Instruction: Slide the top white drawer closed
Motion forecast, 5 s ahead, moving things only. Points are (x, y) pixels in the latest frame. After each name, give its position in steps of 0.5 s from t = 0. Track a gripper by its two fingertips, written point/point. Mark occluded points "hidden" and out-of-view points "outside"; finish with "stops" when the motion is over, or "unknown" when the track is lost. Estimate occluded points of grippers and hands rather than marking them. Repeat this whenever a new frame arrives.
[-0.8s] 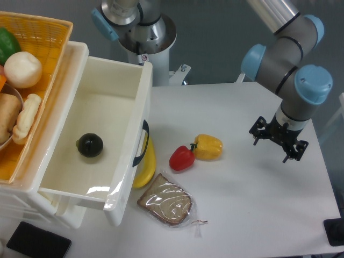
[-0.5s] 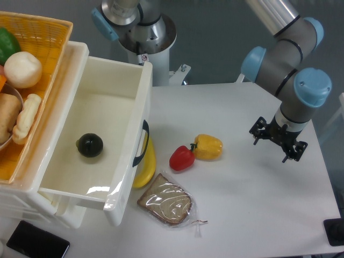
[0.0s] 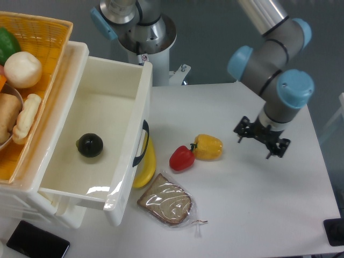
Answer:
white drawer with black handle: (97, 137) (97, 137) (97, 137) (97, 137) (97, 137) (93, 136) (86, 134) (73, 132) (56, 129) (47, 127) (45, 127)
dark round fruit: (90, 145) (90, 145) (90, 145) (90, 145) (90, 145) (87, 144) (80, 143) (67, 141) (51, 138) hidden hidden
gripper: (267, 155)/(241, 141) (234, 155)/(214, 147) (197, 157)/(197, 157) (174, 160)/(174, 160) (157, 150)/(157, 150) (148, 144)/(148, 144) (141, 139)/(141, 139) (127, 137)/(127, 137) (107, 135)/(107, 135) (97, 132)/(97, 132) (100, 135)/(97, 133)

